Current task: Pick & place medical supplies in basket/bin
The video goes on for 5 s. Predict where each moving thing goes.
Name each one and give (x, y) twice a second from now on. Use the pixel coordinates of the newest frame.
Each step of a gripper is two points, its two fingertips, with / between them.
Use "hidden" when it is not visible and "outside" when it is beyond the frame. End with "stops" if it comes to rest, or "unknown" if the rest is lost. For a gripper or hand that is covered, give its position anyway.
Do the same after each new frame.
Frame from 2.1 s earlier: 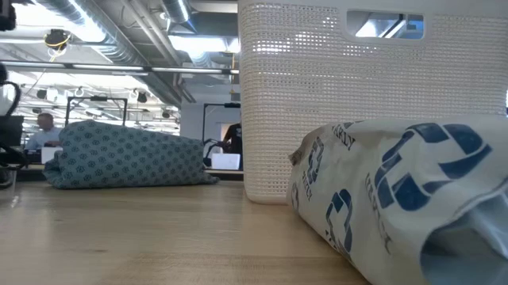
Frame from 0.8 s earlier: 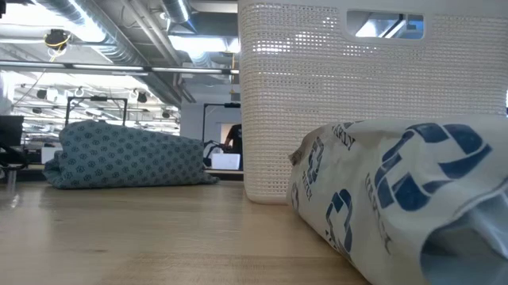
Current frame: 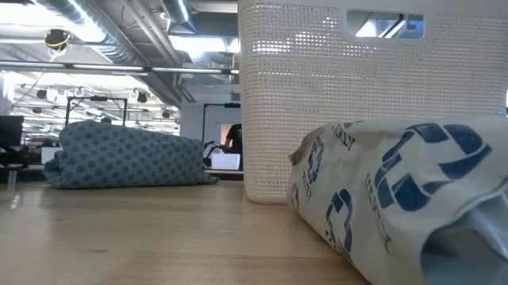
robot's left gripper: outside outside (46, 96)/(40, 87) outside outside outside outside outside outside outside outside

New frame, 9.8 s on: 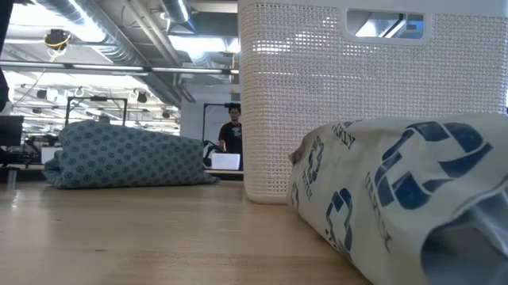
robot's left gripper: outside outside outside outside outside (258, 1)/outside (248, 40)/(243, 27) (246, 42)/(242, 30) (241, 48)/(237, 35) stops
robot's right gripper: outside outside outside outside outside (312, 17)/(310, 24) (339, 82)/(337, 88) (344, 121)/(343, 125) (338, 135)/(338, 138) (338, 146)/(339, 148) (344, 161)/(344, 162)

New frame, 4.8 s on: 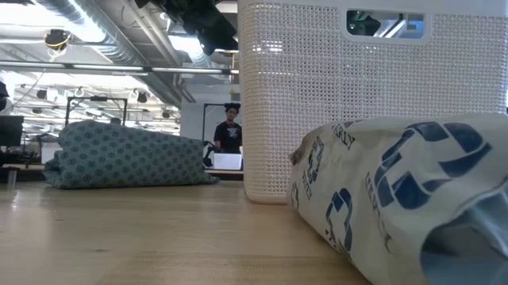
robot's left gripper: (240, 49)/(236, 36) (240, 49)/(236, 36) (240, 49)/(236, 36) (237, 29)/(231, 13) outside outside outside outside outside (243, 163)/(219, 146) (307, 189)/(307, 173)
robot's right gripper: (350, 161)/(349, 162) (344, 160)/(343, 162) (344, 142)/(347, 147) (339, 37)/(346, 55) outside outside outside outside outside outside outside

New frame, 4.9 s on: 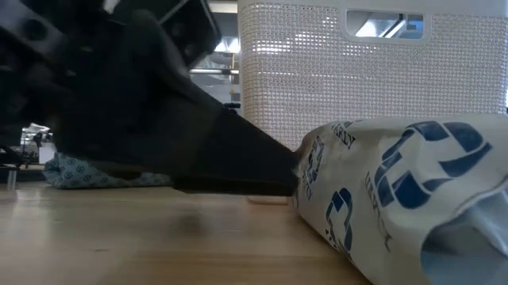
white wrapped package with blue logos: (413, 198) (411, 192) (410, 187) (408, 192) (406, 197) (404, 201) (408, 204) (404, 206) (410, 175) hidden hidden
robot's left gripper: (294, 183)/(289, 166) (304, 209)/(303, 202) (303, 211)/(301, 205) (301, 216)/(300, 212) (302, 215)/(301, 211) (308, 210)/(315, 201) (307, 211)/(315, 203) (305, 220)/(306, 221) (314, 214)/(317, 211) outside outside
robot's right gripper: outside outside outside outside (459, 145)/outside (405, 131)/(466, 238) (371, 118)/(422, 221) (389, 133)/(428, 222) (403, 146)/(420, 199) outside outside

